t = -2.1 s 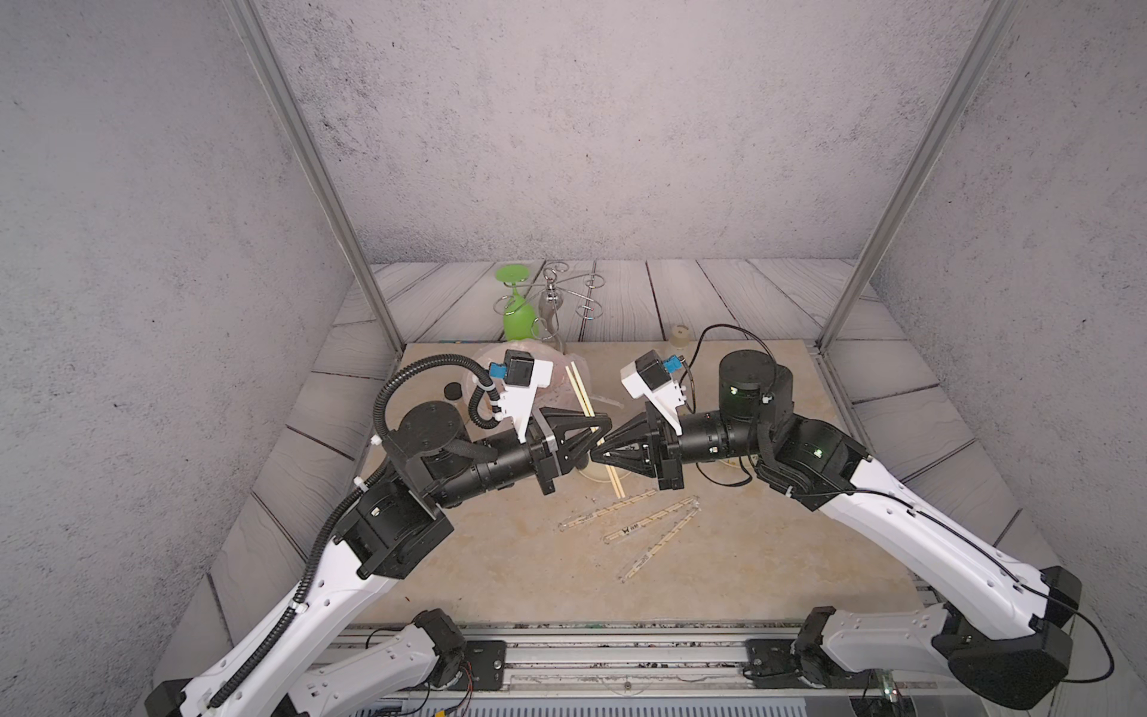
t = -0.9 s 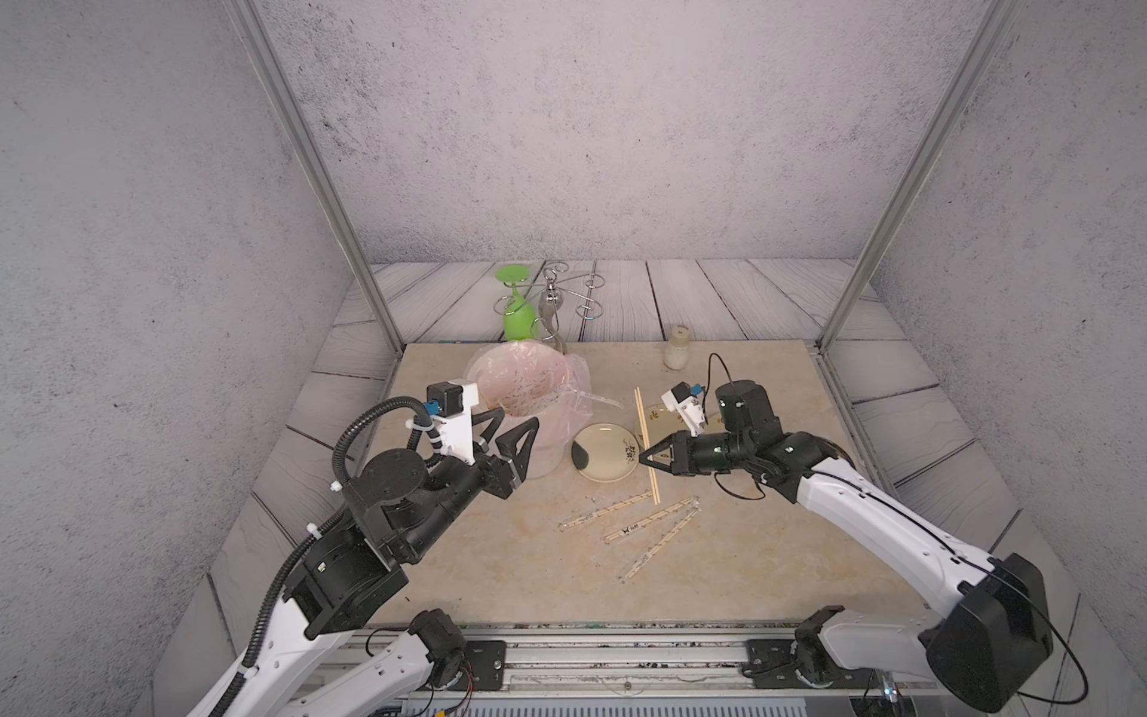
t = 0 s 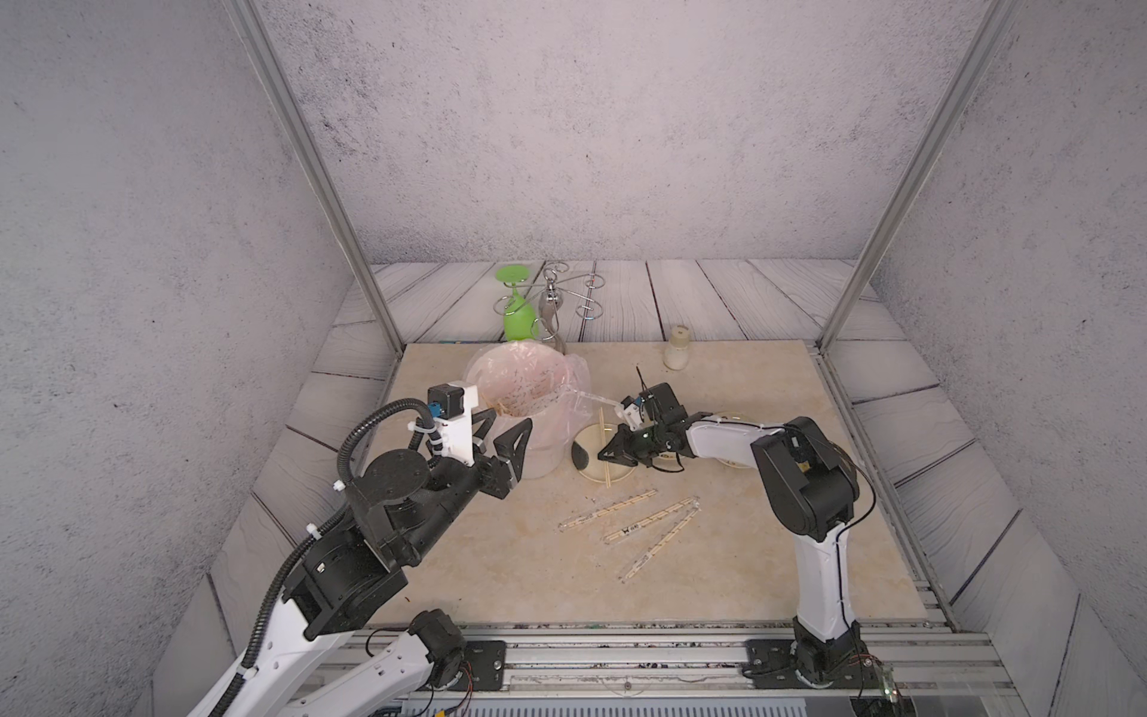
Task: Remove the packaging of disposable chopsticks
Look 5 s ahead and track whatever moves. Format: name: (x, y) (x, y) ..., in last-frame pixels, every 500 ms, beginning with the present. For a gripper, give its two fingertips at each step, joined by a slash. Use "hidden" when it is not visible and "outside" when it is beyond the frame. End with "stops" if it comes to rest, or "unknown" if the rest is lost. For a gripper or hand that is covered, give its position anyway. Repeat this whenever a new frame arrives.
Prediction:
robot's left gripper: (497, 412)/(531, 421) (500, 411)/(535, 421) (500, 411)/(535, 421) (501, 411)/(535, 421) (503, 412)/(537, 422) (501, 412)/(535, 422) (500, 413)/(534, 423) (517, 404)/(550, 416) (600, 441)/(628, 456) (622, 489)/(647, 502) (643, 526)/(663, 540)
robot's right gripper: (599, 457)/(600, 457) (596, 463)/(597, 463) (594, 463)/(596, 464) (595, 463)/(598, 465) (593, 461)/(601, 467) (592, 459)/(603, 466) (601, 461)/(615, 469) (628, 465)/(645, 471) (710, 475)/(738, 478) (743, 500)/(779, 506) (755, 501)/(793, 510)

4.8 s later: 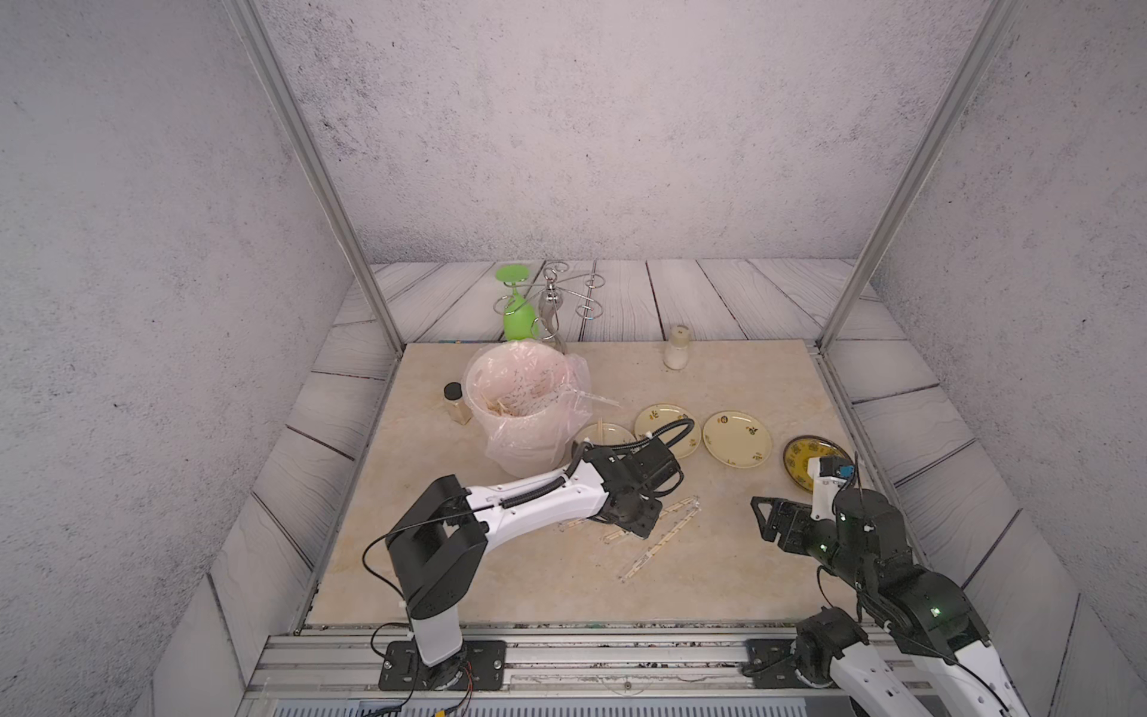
wooden chopsticks pair: (660, 541) (660, 541) (660, 541) (664, 533) (668, 525) (694, 445) (682, 404) (667, 396) stops
clear plastic chopstick wrapper: (660, 541) (660, 541) (660, 541) (664, 533) (668, 525) (694, 445) (681, 404) (665, 396) stops
robot's left gripper: (628, 515)/(649, 527) (657, 533)/(675, 549) (652, 541)/(667, 557) (658, 546)/(661, 550) (673, 529)/(675, 530) (695, 462)/(697, 463) (675, 423)/(677, 425) (665, 409)/(667, 411) stops
robot's right gripper: (755, 500)/(793, 509) (753, 500)/(792, 510) (751, 498)/(790, 507) (752, 497)/(791, 507) (757, 491)/(797, 500) (762, 457)/(797, 450) (713, 449)/(732, 429) (691, 452)/(696, 425) (676, 455)/(674, 428) (659, 458)/(657, 445) (655, 448)/(654, 446)

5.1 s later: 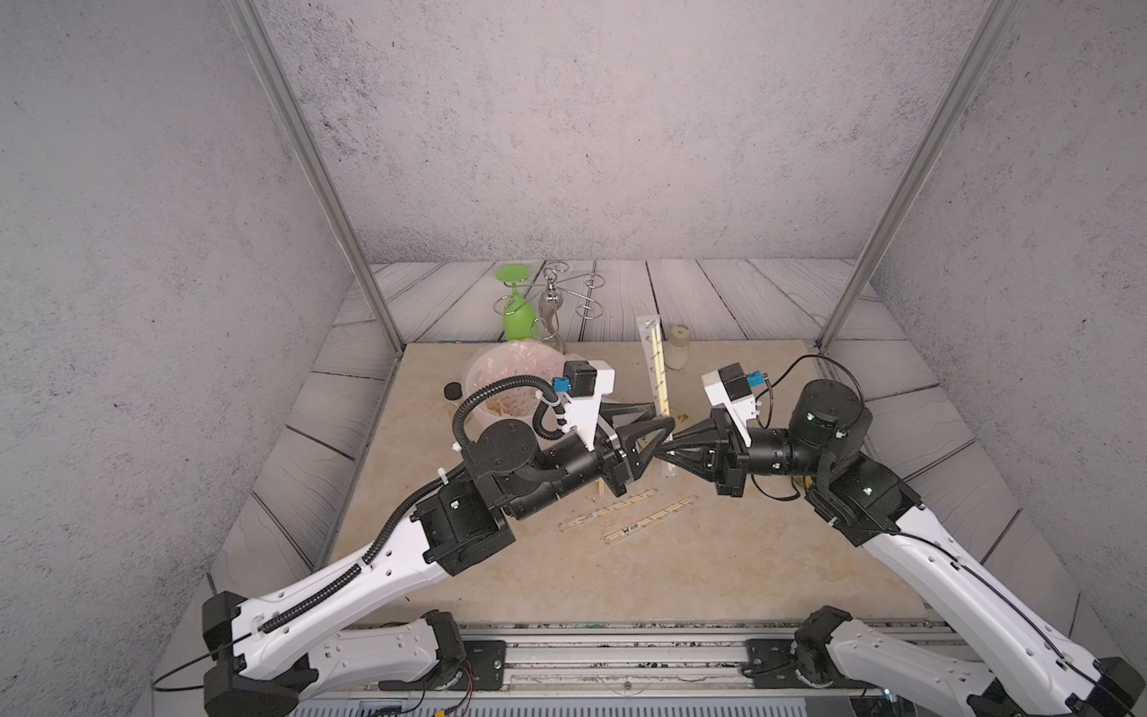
wooden chopsticks pair: (661, 394) (655, 416) (647, 425) (643, 421) (643, 420) (642, 422) (640, 425) (635, 425) (627, 423) (621, 415) (617, 405)
clear plastic chopstick wrapper: (660, 396) (654, 418) (647, 428) (643, 425) (643, 425) (642, 430) (642, 436) (638, 438) (632, 439) (627, 429) (622, 416)
robot's left gripper: (656, 407)/(672, 421) (637, 390)/(659, 409) (653, 404)/(654, 406) (652, 399)/(654, 401) (636, 386)/(658, 403) (618, 361)/(627, 368) (632, 368)/(633, 370) (631, 368)/(633, 369) (614, 358)/(615, 359) (596, 329)/(598, 329) (596, 321)/(597, 322)
robot's right gripper: (655, 448)/(655, 446) (656, 474)/(656, 472) (650, 485)/(649, 482) (653, 486)/(648, 469) (649, 478)/(648, 476) (651, 491)/(651, 489) (652, 498)/(651, 496) (653, 503)/(652, 501) (646, 504)/(645, 503) (632, 472)/(631, 471) (623, 459)/(622, 460)

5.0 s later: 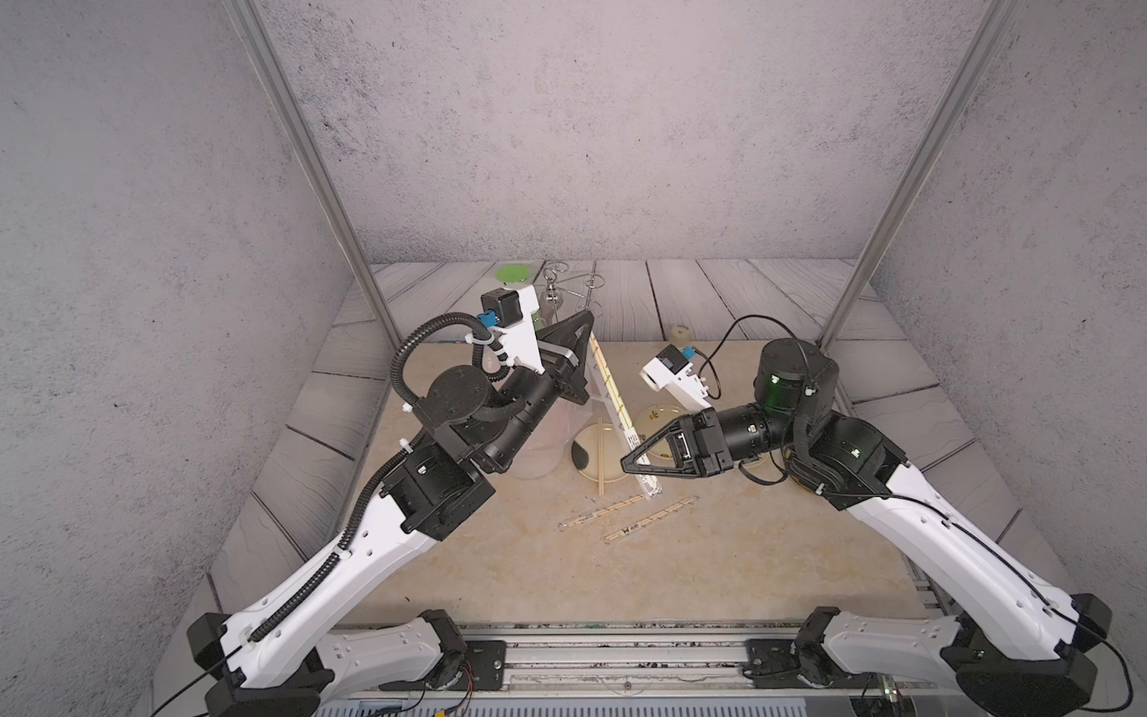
wooden chopsticks pair: (617, 405) (625, 407) (630, 374) (644, 376) (652, 408) (652, 431) (652, 439) (652, 435) (649, 428) (642, 421) (640, 415)
clear plastic chopstick wrapper: (622, 416) (625, 416) (628, 390) (641, 403) (652, 439) (658, 464) (660, 470) (657, 464) (653, 456) (647, 449) (645, 442)
robot's left gripper: (596, 321)/(597, 322) (590, 327)/(592, 327) (642, 382)/(643, 383) (628, 387)/(631, 390) (576, 344)/(605, 362) (624, 364)/(639, 374) (635, 369)/(647, 378) (651, 391)/(661, 400) (656, 397)/(658, 399) (634, 382)/(636, 383) (634, 384)/(636, 385)
robot's right gripper: (623, 459)/(622, 460) (620, 456)/(620, 456) (614, 390)/(614, 390) (627, 400)/(627, 400) (638, 449)/(638, 447) (642, 469)/(641, 467) (643, 478)/(642, 476) (641, 469)/(640, 467) (642, 462)/(641, 456) (669, 450)/(678, 411) (636, 441)/(645, 403)

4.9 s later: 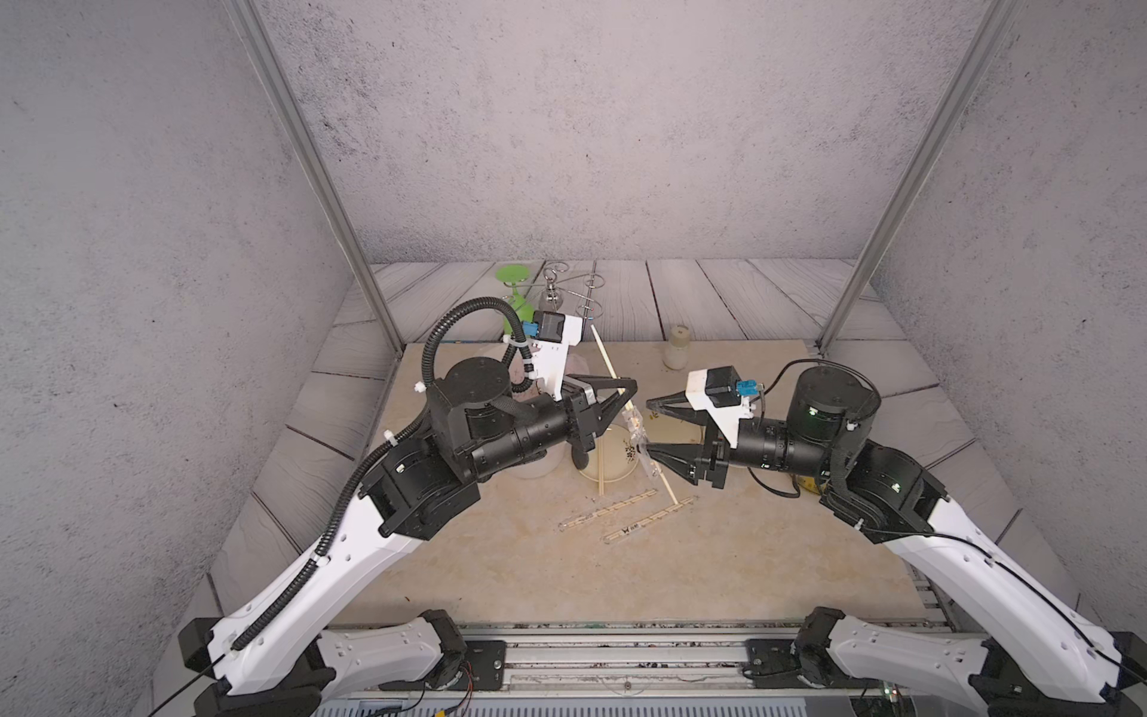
wooden chopsticks pair: (636, 416) (644, 410) (620, 401) (551, 396) (455, 408) (377, 432) (351, 451) (350, 461) (396, 446) (466, 428) (559, 410)
clear plastic chopstick wrapper: (642, 443) (650, 437) (638, 432) (617, 437) (589, 431) (554, 378) (533, 378) (519, 392) (516, 399) stops
robot's left gripper: (632, 384)/(635, 384) (653, 382)/(655, 382) (611, 369)/(613, 370) (542, 369)/(545, 369) (440, 389)/(443, 388) (350, 418)/(352, 417) (329, 441)/(331, 440) (334, 447)/(336, 447) (393, 429)/(396, 428) (446, 408)/(450, 407) (564, 386)/(567, 387)
robot's right gripper: (638, 445)/(647, 406) (649, 403)/(654, 392) (654, 424)/(654, 423) (658, 441)/(658, 440) (633, 434)/(634, 433) (596, 379)/(597, 378) (553, 364)/(553, 363) (532, 389)/(543, 372) (537, 379)/(567, 344) (581, 399)/(608, 367) (610, 477)/(618, 451)

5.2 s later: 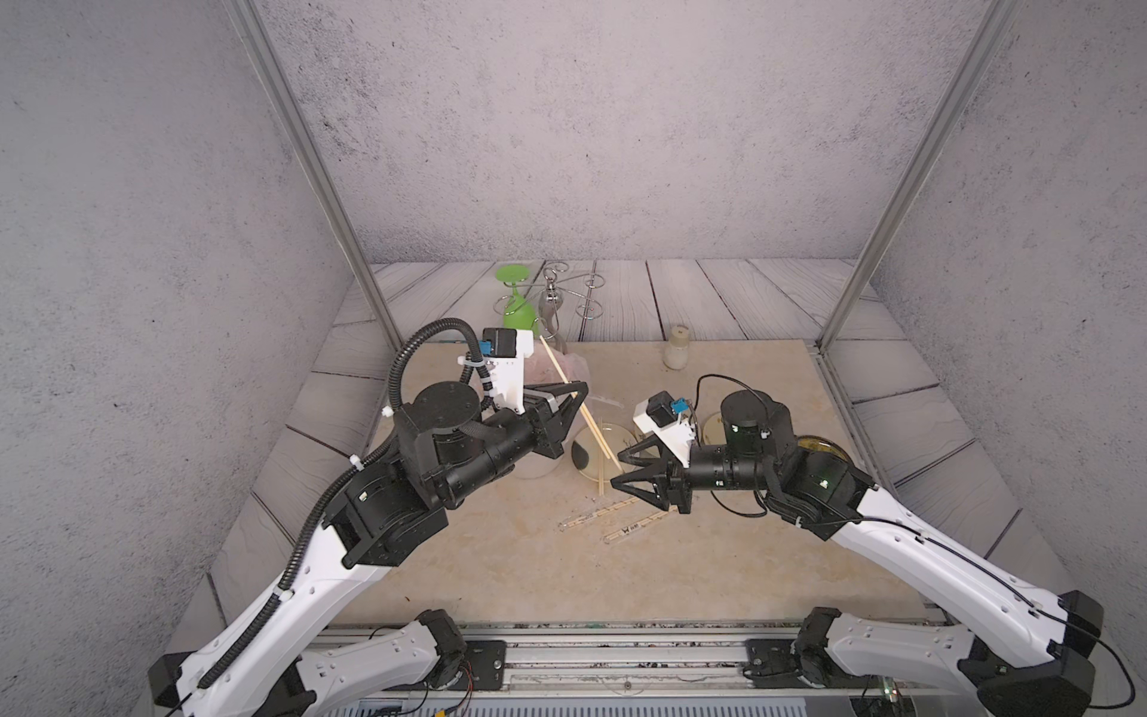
wooden chopsticks pair: (582, 407) (587, 405) (594, 402) (586, 407) (587, 406) (591, 402) (628, 428) (647, 437) (665, 427) (680, 435) (674, 444)
robot's left gripper: (582, 386)/(585, 386) (588, 384)/(590, 385) (598, 383)/(601, 383) (583, 386)/(585, 386) (576, 389)/(578, 389) (577, 371)/(579, 371) (636, 406)/(638, 406) (640, 411)/(642, 412) (590, 396)/(610, 401) (547, 406)/(570, 414) (544, 431)/(567, 441)
robot's right gripper: (612, 482)/(619, 459) (615, 477)/(615, 476) (620, 478)/(621, 476) (621, 480)/(622, 478) (617, 483)/(617, 482) (621, 505)/(630, 474) (621, 486)/(629, 464) (621, 470)/(622, 468) (635, 455)/(636, 455) (672, 451)/(674, 451) (663, 448)/(664, 448)

